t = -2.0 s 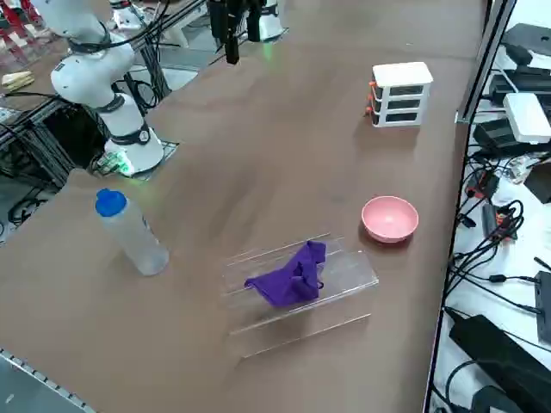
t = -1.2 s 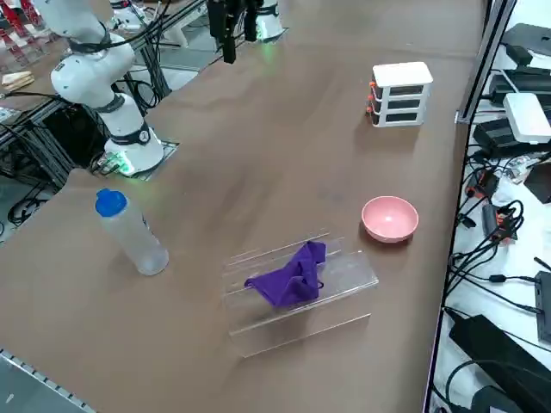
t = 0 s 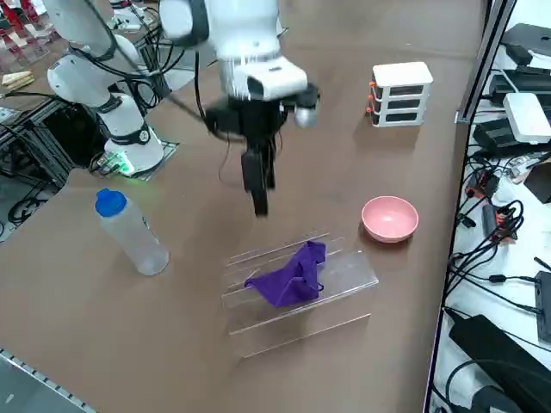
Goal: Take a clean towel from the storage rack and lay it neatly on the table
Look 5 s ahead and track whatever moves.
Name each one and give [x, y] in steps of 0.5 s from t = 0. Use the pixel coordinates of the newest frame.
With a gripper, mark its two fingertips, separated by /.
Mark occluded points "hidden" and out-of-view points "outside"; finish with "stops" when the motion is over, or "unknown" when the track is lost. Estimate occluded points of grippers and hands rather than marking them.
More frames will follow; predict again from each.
purple towel: [292, 277] [292, 277] [292, 277] [292, 277] [292, 277] [292, 278] [290, 265] [283, 213] [276, 161] [278, 139] [282, 128]
gripper: [261, 214]/[268, 190] [278, 278]/[284, 245] [286, 305]/[290, 271] [302, 295]/[304, 263] [307, 293]/[308, 268] [302, 296]/[304, 278] [303, 286]/[303, 284] [284, 226]/[284, 224] [276, 139]/[276, 138] [292, 98]/[293, 97] [288, 100]/[288, 98]

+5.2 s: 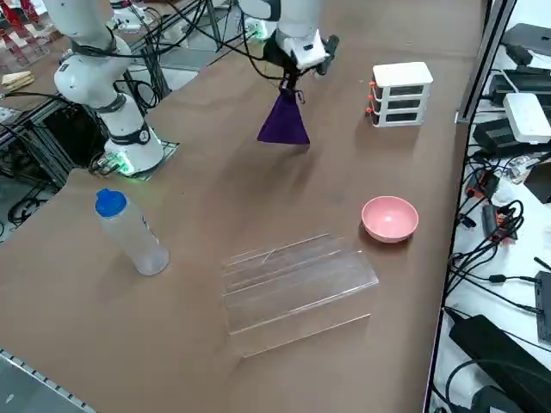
purple towel: [284, 122] [275, 155] [265, 188] [263, 193] [263, 199] stops
gripper: [283, 99]/[284, 98] [266, 132]/[267, 131] [253, 195]/[255, 193] [265, 217]/[275, 201] [262, 224]/[278, 197] [261, 216]/[276, 196] [259, 224]/[272, 208] [259, 229]/[271, 213] [261, 231]/[270, 219] stops

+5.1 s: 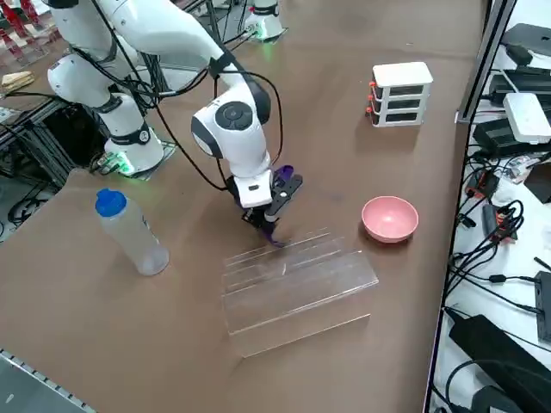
gripper: [264, 228]/[270, 220] [263, 229]/[268, 223] [264, 226]/[265, 225] [263, 204]/[263, 204] [248, 169]/[248, 169] [238, 156]/[238, 155] [235, 141]/[235, 140] [237, 140]/[244, 129] [252, 145]/[267, 125] [256, 165]/[275, 152] [270, 168]/[290, 157]

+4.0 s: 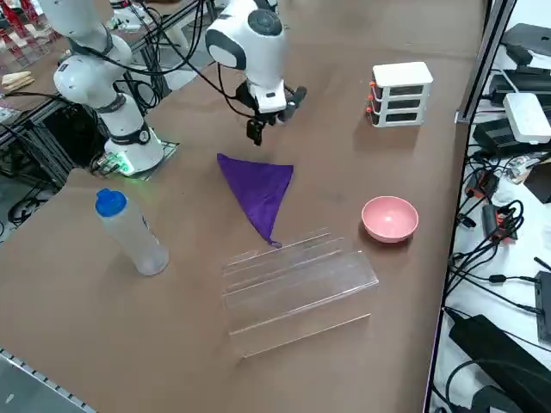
gripper: [252, 145]/[267, 125] [256, 165]/[275, 152] [270, 168]/[290, 157] [269, 173]/[289, 163] [268, 172]/[287, 162] [267, 172]/[286, 163] [269, 176]/[287, 166] [269, 177]/[288, 167] [270, 177]/[288, 168] [273, 178]/[286, 171] [275, 177]/[285, 172]

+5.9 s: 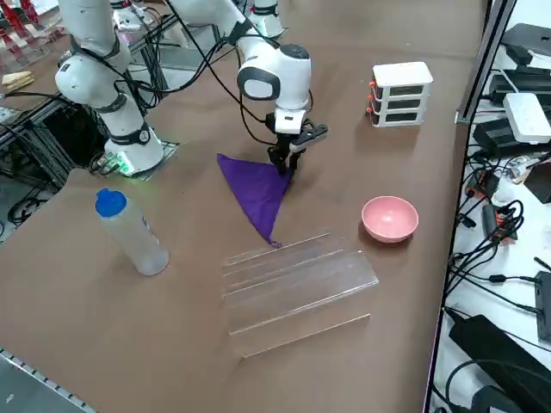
purple towel: [257, 191] [257, 191] [257, 191] [257, 191] [257, 191] [257, 191] [255, 192] [245, 196] [234, 200] stops
gripper: [277, 176]/[287, 170] [279, 175]/[286, 172] [278, 175]/[285, 172] [277, 174]/[282, 171] [277, 171]/[279, 170] [249, 169]/[249, 169] [213, 181]/[213, 181] [172, 192]/[173, 192] [162, 199]/[177, 190] [190, 182]/[214, 168] [245, 110]/[268, 92]

